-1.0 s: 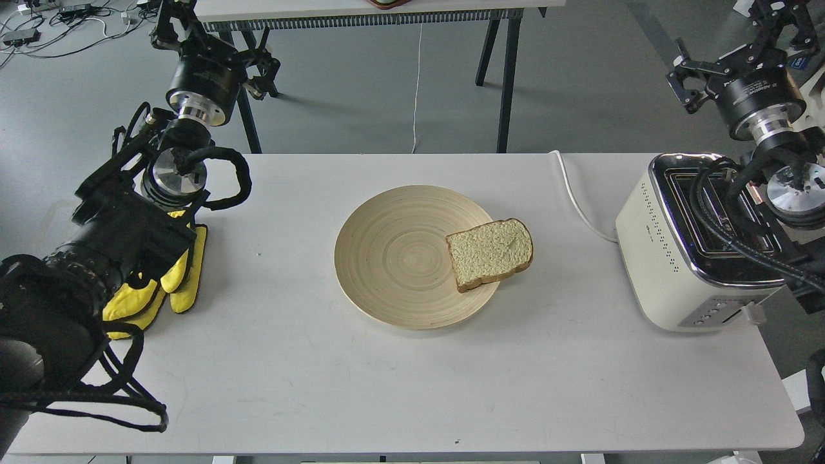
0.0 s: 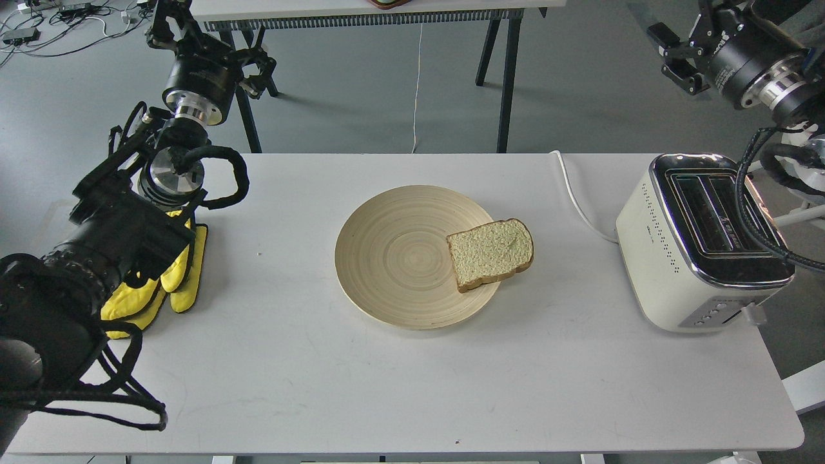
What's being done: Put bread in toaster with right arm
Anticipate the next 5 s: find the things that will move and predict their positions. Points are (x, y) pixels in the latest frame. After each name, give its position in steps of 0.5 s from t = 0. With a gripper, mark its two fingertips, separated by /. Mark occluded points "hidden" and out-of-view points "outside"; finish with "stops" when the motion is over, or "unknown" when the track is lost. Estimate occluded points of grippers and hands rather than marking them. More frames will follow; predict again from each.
slice of bread: (490, 254) (490, 254) (490, 254) (490, 254) (485, 253) (499, 217) (608, 134) (731, 147) (735, 180) (733, 191) (723, 197)
robot's right gripper: outside/(652, 25) (567, 96)/(595, 118) (518, 198)/(549, 207) (510, 226)/(535, 236) (516, 232)/(523, 235) (513, 204)/(515, 205) (654, 88)/(655, 89) (781, 108)/(783, 108) (774, 141)/(777, 141) (778, 149)/(781, 149) (726, 158)/(784, 161)

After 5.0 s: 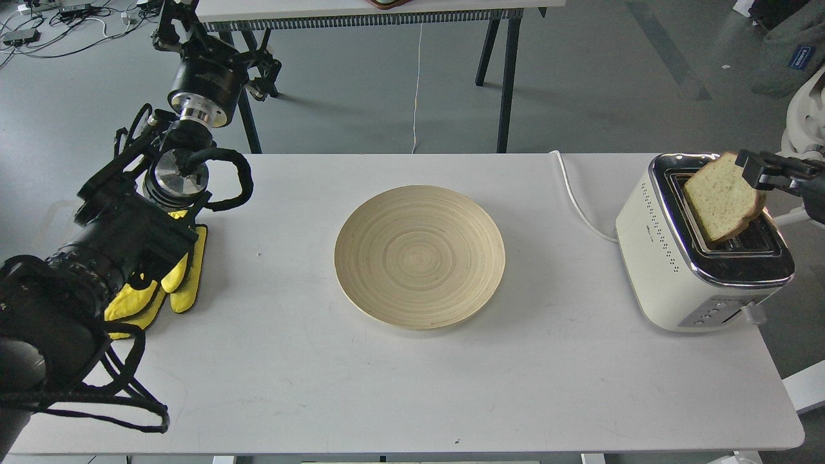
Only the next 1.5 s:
slice of bread: (723, 197) (699, 206) stops
robot's right gripper: (727, 158)/(785, 161) (708, 15)/(719, 67) outside/(642, 48) (694, 20)/(631, 62)

